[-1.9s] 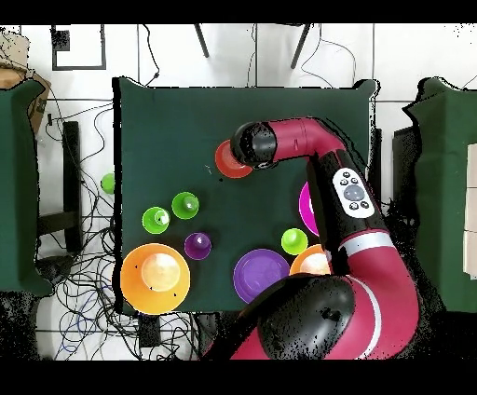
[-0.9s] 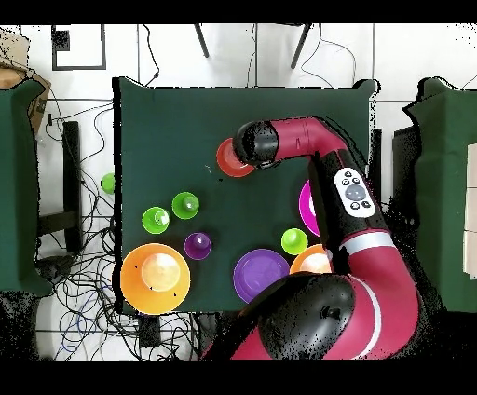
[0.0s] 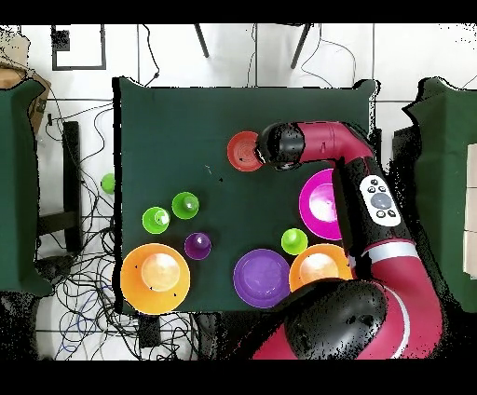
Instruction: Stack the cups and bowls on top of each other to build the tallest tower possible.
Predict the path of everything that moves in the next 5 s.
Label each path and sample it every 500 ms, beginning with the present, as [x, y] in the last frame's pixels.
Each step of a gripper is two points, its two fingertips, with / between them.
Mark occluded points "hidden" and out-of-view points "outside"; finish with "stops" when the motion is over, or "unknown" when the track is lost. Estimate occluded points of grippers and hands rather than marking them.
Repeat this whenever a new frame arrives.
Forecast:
gripper: [267, 152]/[279, 144] [269, 150]/[281, 142] [281, 152]/[294, 144] [303, 155]/[317, 147] [325, 160]/[340, 153] [322, 171]/[336, 164] [303, 174]/[316, 167] [289, 179]/[301, 172] [285, 183]/[297, 176] [299, 182]/[312, 175] [303, 182]/[316, 175]

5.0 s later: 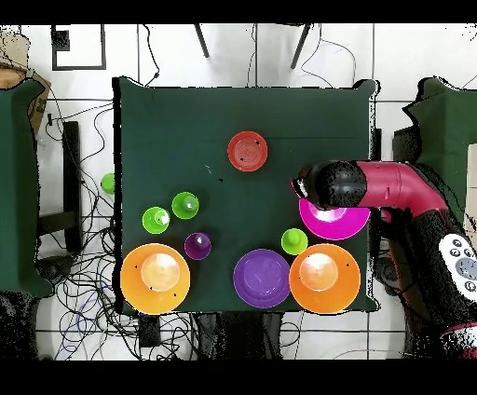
gripper: [303, 182]/[317, 175] [288, 186]/[301, 179] [278, 193]/[289, 186] [294, 188]/[306, 181] [314, 187]/[329, 180] [312, 207]/[327, 200] [294, 216]/[307, 208] [279, 222]/[292, 214] [279, 224]/[291, 216] [287, 223]/[300, 216] [281, 225]/[294, 218]

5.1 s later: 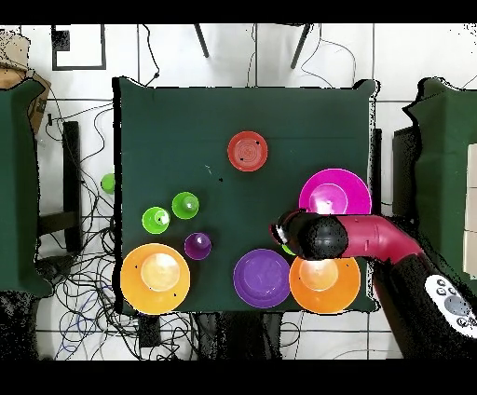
gripper: [277, 226]/[290, 219] [274, 229]/[286, 222] [281, 225]/[294, 218] [282, 222]/[295, 216] [284, 223]/[297, 216] [286, 233]/[299, 225] [267, 243]/[279, 234] [230, 239]/[241, 228] [207, 252]/[214, 239] [215, 257]/[220, 243] [240, 237]/[246, 223]

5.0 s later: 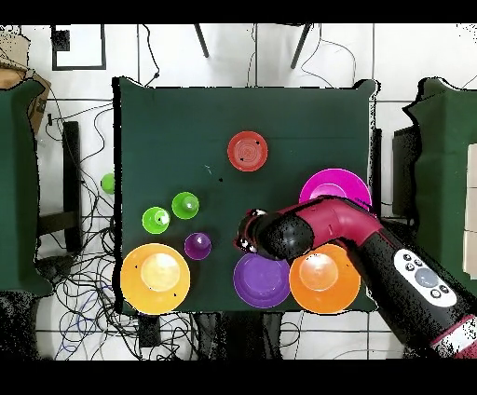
gripper: [243, 233]/[249, 220] [260, 211]/[267, 198] [256, 206]/[263, 193] [241, 207]/[244, 192] [239, 206]/[237, 190] [236, 183]/[228, 169] [244, 172]/[235, 159] [279, 169]/[271, 154] [310, 187]/[303, 170] [317, 219]/[310, 203] [311, 245]/[305, 229]

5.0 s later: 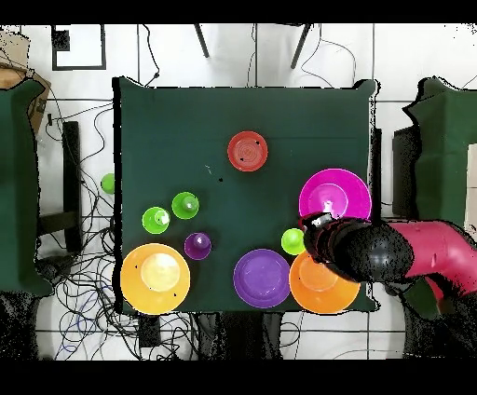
gripper: [311, 243]/[305, 228] [298, 255]/[292, 239] [290, 252]/[286, 238] [280, 249]/[277, 236] [270, 252]/[267, 239] [257, 259]/[255, 246] [246, 262]/[245, 249] [238, 267]/[237, 254] [243, 266]/[242, 253] [247, 261]/[247, 248] [246, 259]/[246, 247]

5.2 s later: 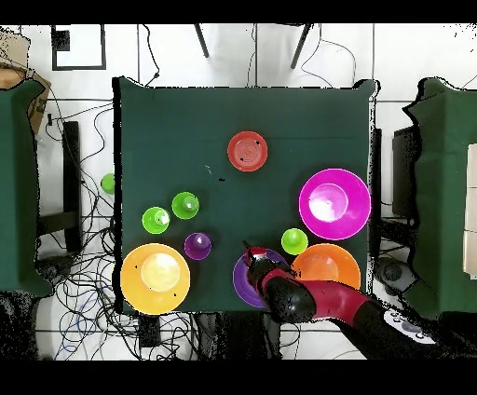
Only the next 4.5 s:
shallow purple bowl: [262, 277] [261, 278] [261, 279] [256, 279] [254, 278] [252, 277] [250, 275] [250, 269] [250, 260] [247, 255]
gripper: [245, 260]/[245, 247] [243, 262]/[243, 250] [250, 261]/[251, 249] [255, 255]/[255, 250] [252, 254]/[253, 250] [249, 255]/[249, 250] [250, 253]/[249, 250] [256, 245]/[256, 245] [256, 239]/[256, 239] [249, 235]/[249, 235]

